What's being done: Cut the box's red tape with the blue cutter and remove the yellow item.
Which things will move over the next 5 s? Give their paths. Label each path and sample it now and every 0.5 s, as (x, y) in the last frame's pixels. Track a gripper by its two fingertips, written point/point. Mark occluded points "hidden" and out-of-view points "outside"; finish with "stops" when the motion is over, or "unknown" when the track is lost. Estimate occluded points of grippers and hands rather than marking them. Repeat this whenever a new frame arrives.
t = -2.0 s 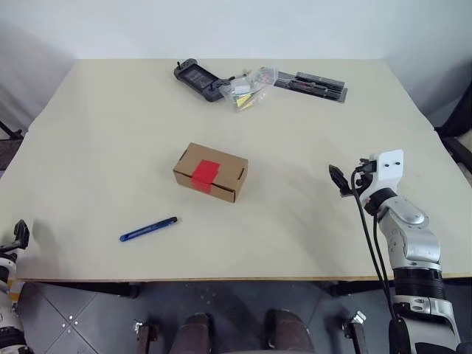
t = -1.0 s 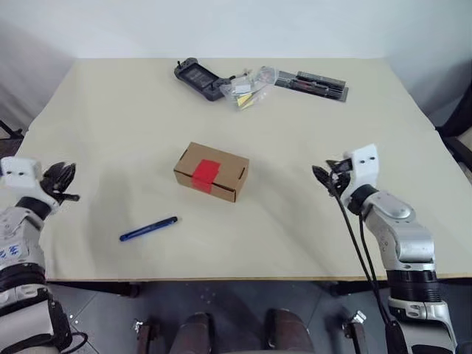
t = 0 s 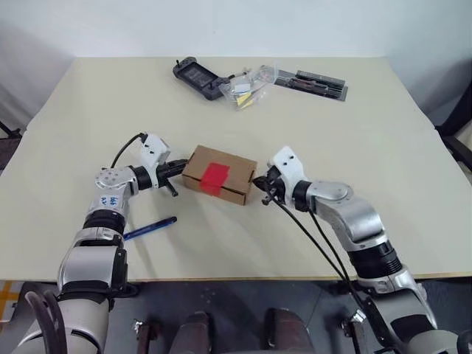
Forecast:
cardboard box with red tape: (219, 175) (241, 178) (243, 170) (249, 173) (239, 173) (239, 173) (242, 175) (251, 182) (261, 191) (265, 193) (269, 194)
left gripper: (190, 161)/(190, 163) (202, 179)/(202, 180) (191, 168)/(191, 170) (229, 162)/(229, 164) (251, 198)/(251, 200) (221, 154)/(221, 156) (208, 156)/(208, 158) (232, 184)/(232, 186) (233, 190)/(234, 194) (207, 164)/(212, 171) (157, 168)/(172, 189)
right gripper: (252, 181)/(254, 179) (281, 162)/(283, 159) (308, 134)/(310, 132) (272, 178)/(274, 176) (269, 185)/(271, 183) (272, 179)/(274, 177) (270, 172)/(272, 169) (271, 174)/(273, 172) (289, 173)/(292, 170) (318, 168)/(326, 161) (318, 169)/(335, 153)

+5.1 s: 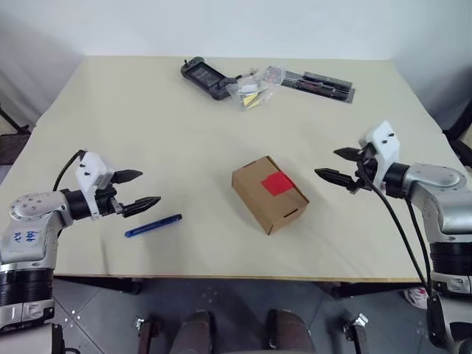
blue cutter: (153, 226) (153, 226) (153, 226) (154, 227) (155, 232) (158, 231) (161, 227) (166, 203) (169, 189) stops
left gripper: (143, 173)/(162, 198) (113, 201)/(130, 228) (117, 212)/(131, 240) (139, 217)/(146, 240) (145, 233)/(145, 240) (149, 228)/(150, 237) (149, 209)/(156, 232) (147, 188)/(161, 210) (149, 182)/(162, 206) (154, 177)/(165, 197) (163, 187)/(167, 196)
right gripper: (314, 170)/(333, 152) (321, 194)/(333, 166) (315, 200)/(325, 168) (301, 196)/(311, 163) (289, 196)/(298, 158) (246, 204)/(249, 161) (247, 208)/(250, 166) (249, 206)/(252, 165) stops

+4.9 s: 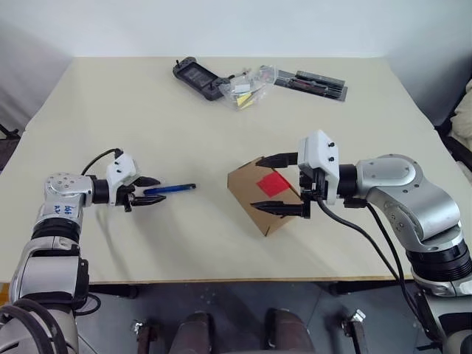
blue cutter: (170, 189) (178, 208) (189, 232) (197, 246) (199, 243) (201, 238) (197, 236) (193, 237) (190, 239) (191, 240) (195, 240)
left gripper: (161, 182)/(167, 197) (171, 206)/(174, 214) (181, 231)/(183, 237) (188, 243)/(191, 253) (192, 235)/(195, 261) (199, 234)/(200, 250) (195, 236)/(197, 242) (181, 221)/(189, 232) (162, 196)/(178, 217) (162, 185)/(181, 212) (169, 192)/(187, 222)
right gripper: (250, 204)/(254, 164) (251, 206)/(256, 166) (253, 209)/(258, 168) (254, 210)/(259, 170) (254, 210)/(259, 170) (254, 209)/(259, 170) (254, 210)/(260, 170) (255, 210)/(260, 170) (255, 210)/(260, 170) (260, 190)/(273, 157) (273, 170)/(293, 147)

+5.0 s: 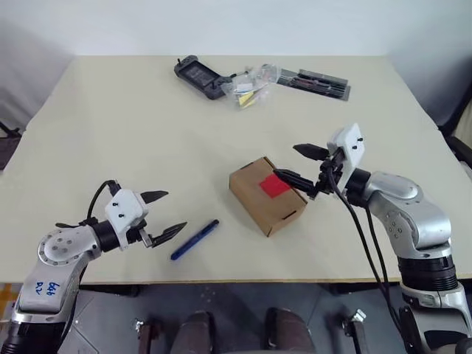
blue cutter: (195, 240) (197, 238) (198, 237) (198, 236) (195, 236) (184, 240) (185, 239) (185, 239) (192, 221) (202, 198) (211, 176)
left gripper: (169, 192)/(187, 222) (183, 212)/(202, 240) (188, 226)/(204, 247) (190, 239)/(196, 248) (186, 238)/(189, 245) (172, 240)/(174, 247) (173, 239)/(175, 247) (174, 238)/(176, 246) (183, 220)/(185, 228) (193, 199)/(196, 206) (203, 177)/(206, 184)
right gripper: (273, 170)/(293, 147) (275, 209)/(285, 174) (276, 222)/(282, 183) (276, 219)/(282, 180) (265, 219)/(270, 183) (218, 236)/(216, 223) (206, 234)/(205, 231) (188, 238)/(187, 235) (195, 222)/(196, 213) (203, 203)/(207, 187) (211, 184)/(218, 161)

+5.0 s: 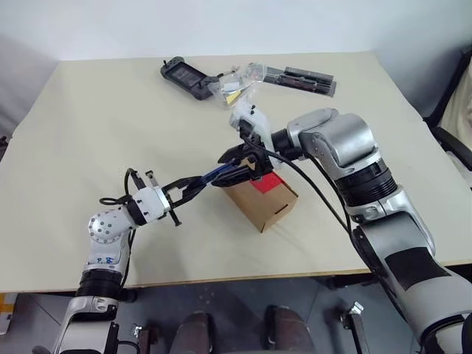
cardboard box with red tape: (259, 192) (259, 192) (259, 192) (259, 192) (259, 192) (265, 192) (267, 192) (269, 192) stops
blue cutter: (211, 176) (211, 176) (217, 161) (252, 141) (285, 138) (291, 156) (297, 161) (306, 166) (312, 171) (313, 176) (316, 178)
left gripper: (203, 177)/(206, 184) (202, 176)/(206, 184) (186, 172)/(198, 196) (168, 161)/(186, 192) (239, 159)/(243, 178) (258, 170)/(260, 174) (261, 170)/(262, 174) (264, 170)/(265, 174) stops
right gripper: (211, 184)/(218, 161) (214, 178)/(221, 167) (222, 165)/(229, 153) (254, 147)/(264, 136) (285, 145)/(296, 135) (287, 161)/(297, 153) (293, 167)/(303, 159) (301, 172)/(310, 164) (308, 178)/(317, 169) (311, 185)/(323, 176) (314, 187)/(325, 178)

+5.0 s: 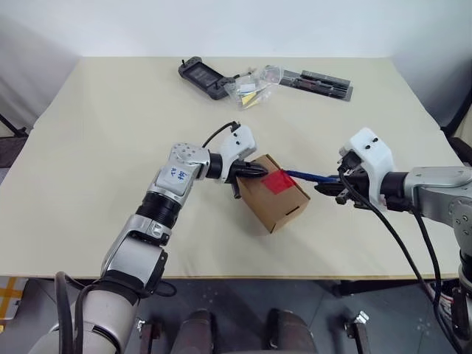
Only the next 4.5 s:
cardboard box with red tape: (271, 192) (268, 192) (271, 192) (271, 192) (271, 192) (268, 192) (267, 192) (266, 191) (239, 196) (223, 201)
blue cutter: (316, 178) (310, 176) (305, 172) (333, 195) (364, 166) (346, 192) (344, 195) (344, 195) hidden hidden
left gripper: (267, 170)/(268, 173) (266, 170)/(267, 173) (268, 170)/(269, 174) (268, 171)/(269, 175) (265, 169)/(266, 172) (250, 149)/(250, 151) (227, 146)/(228, 149) (231, 178)/(231, 180) (221, 177)/(221, 180) (204, 190)/(204, 193)
right gripper: (314, 187)/(325, 178) (306, 185)/(318, 176) (302, 180)/(313, 172) (330, 204)/(342, 194) (363, 178)/(373, 169) (348, 202)/(368, 194) (336, 197)/(360, 186) (294, 179)/(299, 175) (261, 193)/(262, 190) (248, 200)/(249, 197)

